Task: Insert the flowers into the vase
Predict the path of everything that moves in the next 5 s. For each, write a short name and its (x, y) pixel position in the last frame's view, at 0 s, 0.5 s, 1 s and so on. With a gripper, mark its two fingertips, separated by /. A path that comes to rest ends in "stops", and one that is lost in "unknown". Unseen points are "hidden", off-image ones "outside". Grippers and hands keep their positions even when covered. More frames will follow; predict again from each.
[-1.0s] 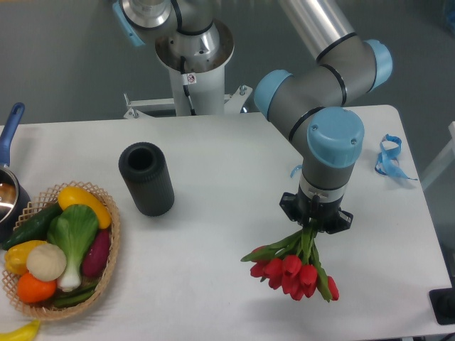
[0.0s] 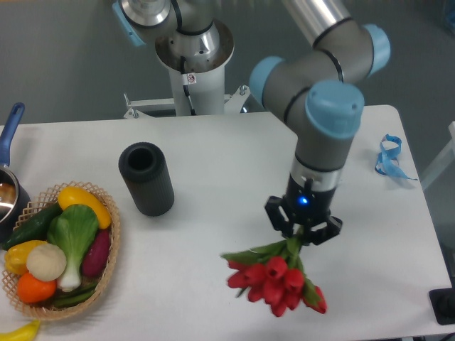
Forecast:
red tulip bouquet: (279, 273) (220, 229) (162, 186) (141, 135) (119, 84) (114, 85) (117, 101) (120, 116) (124, 123) (137, 129) (146, 132)
gripper: (296, 248)/(296, 248) (237, 242)/(237, 242) (169, 203)/(169, 203) (140, 143)/(140, 143) (117, 124)/(117, 124) (113, 126)/(113, 126) (116, 137)/(115, 136) (123, 154)/(120, 149) (128, 162)/(122, 153) (147, 169)/(124, 139) (152, 164)/(127, 134)

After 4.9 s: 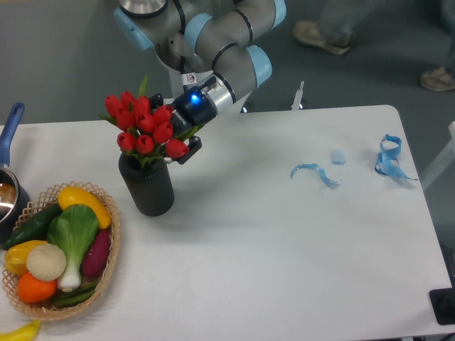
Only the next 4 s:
red tulip bouquet: (145, 131) (149, 133) (149, 133) (149, 135) (145, 141) (139, 140) (132, 144) (136, 146) (139, 146)
gripper: (151, 165)/(126, 134) (162, 164)/(136, 135) (163, 163)/(136, 134) (162, 164)/(135, 134) (163, 164)/(133, 132) (160, 152)/(129, 121) (168, 149)/(135, 122) (182, 144)/(148, 122) (228, 134)/(189, 119)

